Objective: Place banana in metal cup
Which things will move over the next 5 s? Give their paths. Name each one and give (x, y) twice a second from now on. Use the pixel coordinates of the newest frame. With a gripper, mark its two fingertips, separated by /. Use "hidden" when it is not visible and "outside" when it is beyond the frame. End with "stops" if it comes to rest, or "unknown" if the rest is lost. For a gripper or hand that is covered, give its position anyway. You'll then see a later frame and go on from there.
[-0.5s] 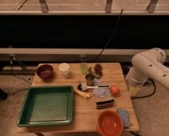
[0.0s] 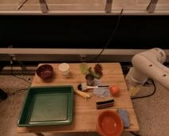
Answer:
robot's right gripper: (129, 96)/(125, 81) (129, 96)/(125, 81) (129, 96)/(125, 81) (127, 96)/(123, 81) (108, 100)/(106, 85) (96, 103)/(97, 89) (95, 103)/(96, 89) (94, 105)/(94, 91) (87, 107)/(88, 94) (85, 105)/(86, 92) (85, 103)/(87, 92)

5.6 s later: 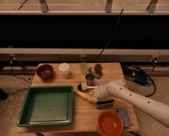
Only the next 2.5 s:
yellow banana: (83, 95) (84, 92) (86, 85) (89, 78) (89, 76) (88, 74)
robot's right gripper: (88, 99)/(88, 97) (90, 96)/(90, 95) (92, 89)/(92, 88) (95, 82)/(95, 81) (94, 80)/(94, 78) (91, 82)/(95, 73)

